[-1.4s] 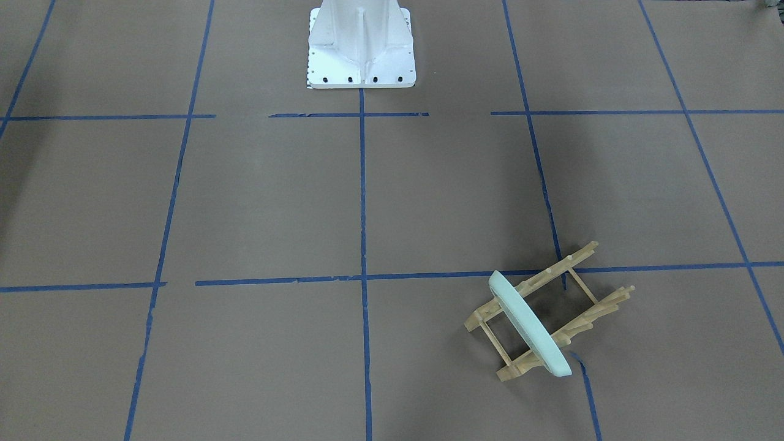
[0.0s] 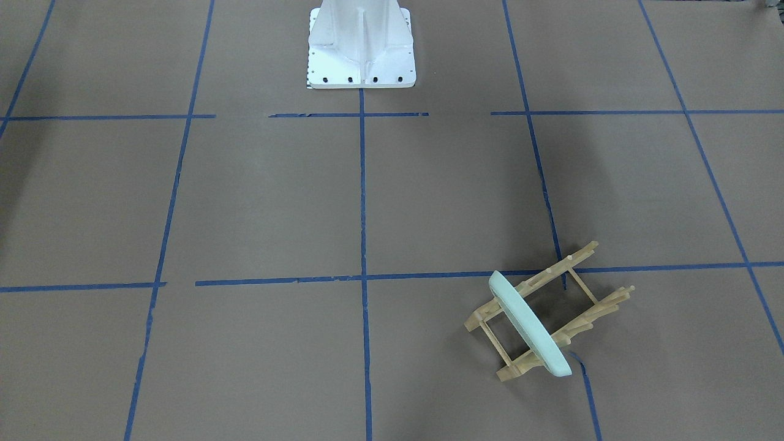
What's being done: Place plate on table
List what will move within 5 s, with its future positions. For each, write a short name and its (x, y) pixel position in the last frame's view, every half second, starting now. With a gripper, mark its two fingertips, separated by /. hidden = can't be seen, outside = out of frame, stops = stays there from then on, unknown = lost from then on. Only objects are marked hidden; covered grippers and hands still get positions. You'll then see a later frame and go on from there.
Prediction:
pale mint plate: (530, 323) (530, 323) (530, 323) (530, 323) (530, 323) (531, 321) (539, 293) (540, 263) (512, 227) (485, 191) (459, 163)
wooden dish rack: (548, 311) (548, 311) (548, 311) (548, 311) (548, 311) (547, 310) (538, 297) (530, 287) stops
robot's left gripper: outside (741, 203)/(712, 203) (617, 253)/(594, 266) (566, 285)/(553, 297) (542, 297)/(526, 308) (527, 305)/(515, 313) (521, 294)/(520, 294) (555, 236)/(555, 236) (478, 202)/(477, 202) (433, 182)/(432, 183) (422, 172)/(421, 172)

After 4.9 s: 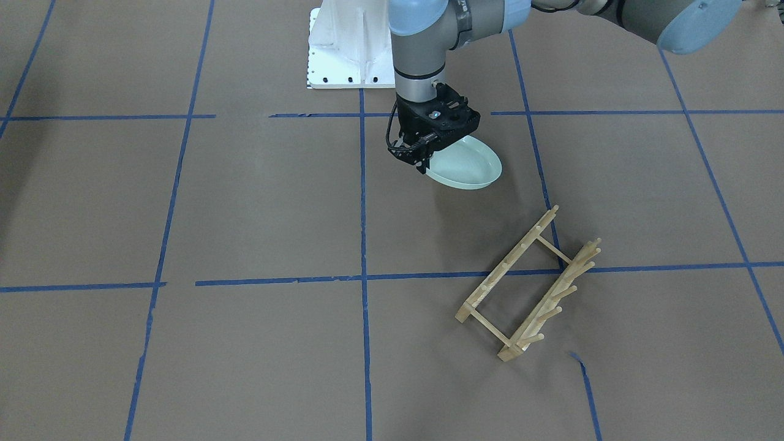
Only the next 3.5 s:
pale mint plate: (462, 162) (445, 167) stops
robot's left gripper: (425, 171)/(424, 172) (425, 171)/(412, 178) (508, 196)/(462, 213) (783, 223)/(716, 228) outside outside outside outside

